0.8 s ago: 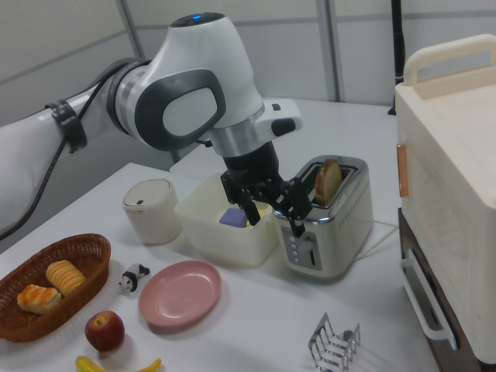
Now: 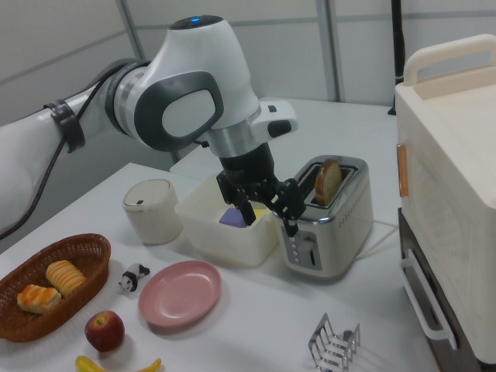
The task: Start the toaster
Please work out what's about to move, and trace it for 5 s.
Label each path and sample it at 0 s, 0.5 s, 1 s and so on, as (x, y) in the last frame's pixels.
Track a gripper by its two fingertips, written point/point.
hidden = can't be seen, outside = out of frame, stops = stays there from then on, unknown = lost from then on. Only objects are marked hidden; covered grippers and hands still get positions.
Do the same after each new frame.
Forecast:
toaster lever: (306, 246) (306, 246) (306, 246) (306, 246) (306, 246) (306, 246) (306, 249) (308, 256) (309, 263) (309, 262) (307, 252)
slice of bread: (329, 184) (329, 184) (329, 184) (329, 184) (329, 184) (329, 184) (329, 186) (330, 192) (332, 197) (333, 197) (335, 189)
gripper: (294, 232)/(255, 223) (276, 232)/(269, 231) (277, 239)/(277, 239) (298, 243)/(298, 243) (304, 248)/(304, 248) (302, 246)/(302, 246) (305, 250)/(305, 250) (310, 262)/(310, 262) (311, 270)/(311, 270) (315, 263)/(315, 263) (320, 236)/(318, 236)

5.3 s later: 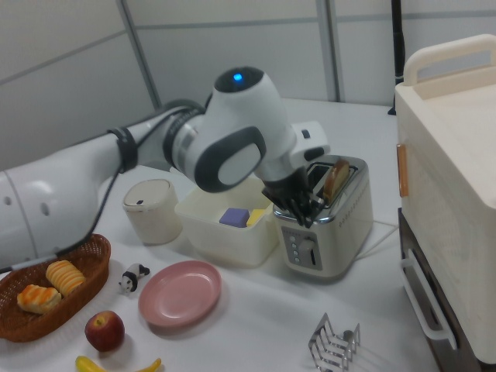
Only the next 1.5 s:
gripper: (311, 225)/(306, 223) (302, 225)/(272, 216) (298, 231)/(257, 220) (297, 230)/(256, 219)

